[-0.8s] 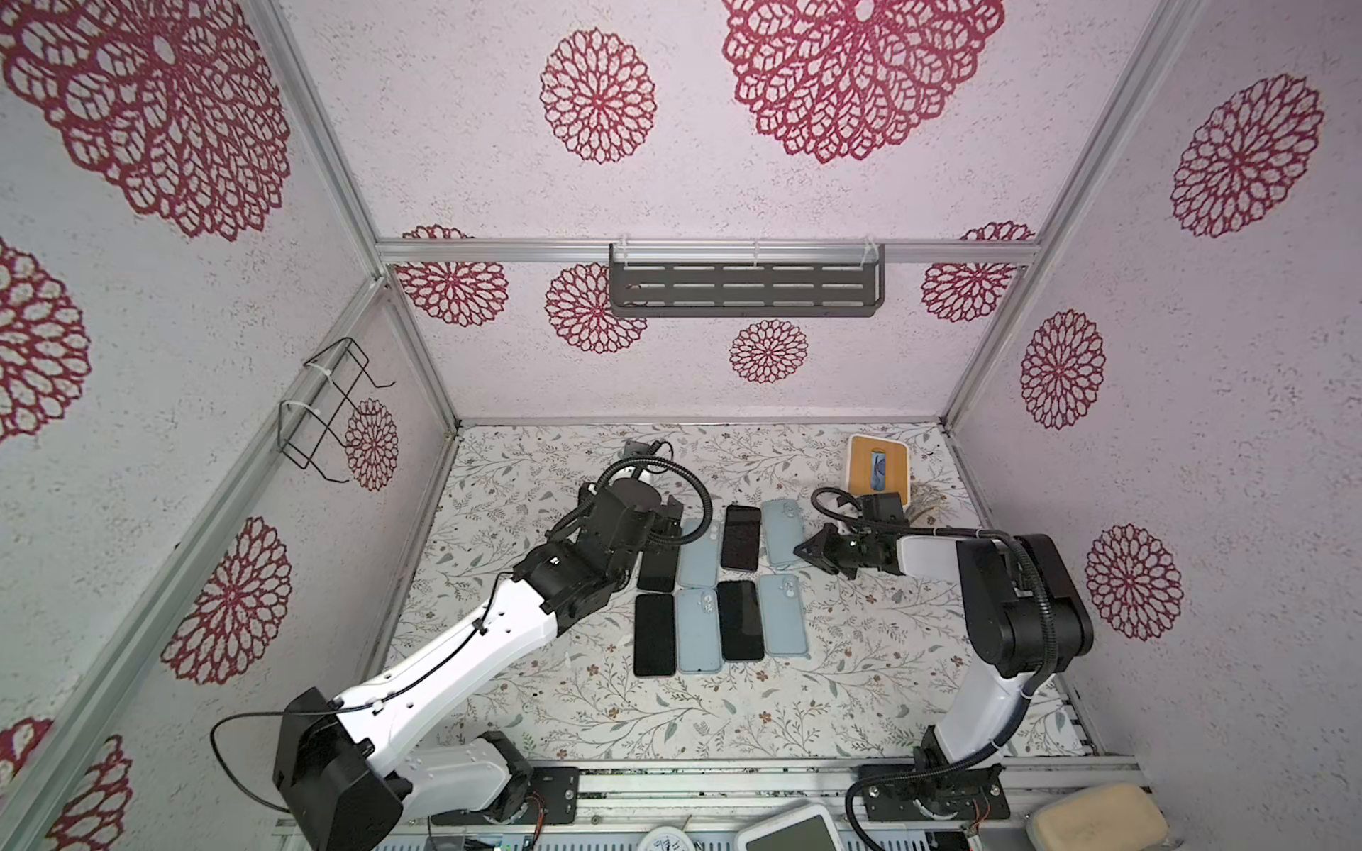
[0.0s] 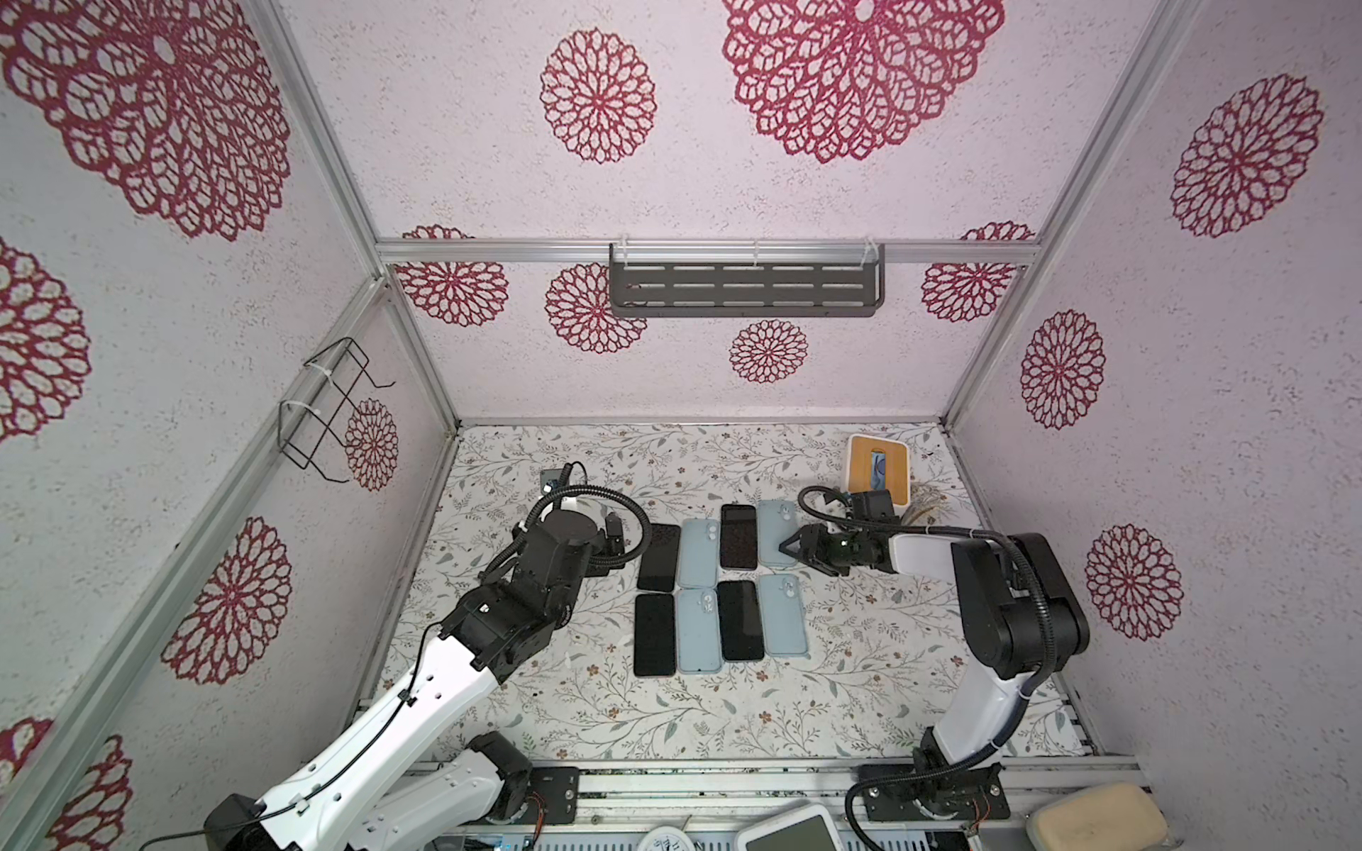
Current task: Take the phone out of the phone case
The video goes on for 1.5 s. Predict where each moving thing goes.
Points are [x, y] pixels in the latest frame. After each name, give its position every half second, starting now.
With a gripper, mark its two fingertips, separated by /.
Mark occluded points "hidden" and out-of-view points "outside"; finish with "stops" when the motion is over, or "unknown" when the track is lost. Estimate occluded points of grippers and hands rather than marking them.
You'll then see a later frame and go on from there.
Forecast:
robot's left gripper: [549, 522]/[612, 517] [485, 553]/[545, 533] [459, 590]/[512, 570] [463, 525]/[515, 510]
robot's right gripper: [781, 548]/[798, 557] [828, 514]/[875, 522] [883, 577]/[939, 587] [891, 536]/[947, 549]

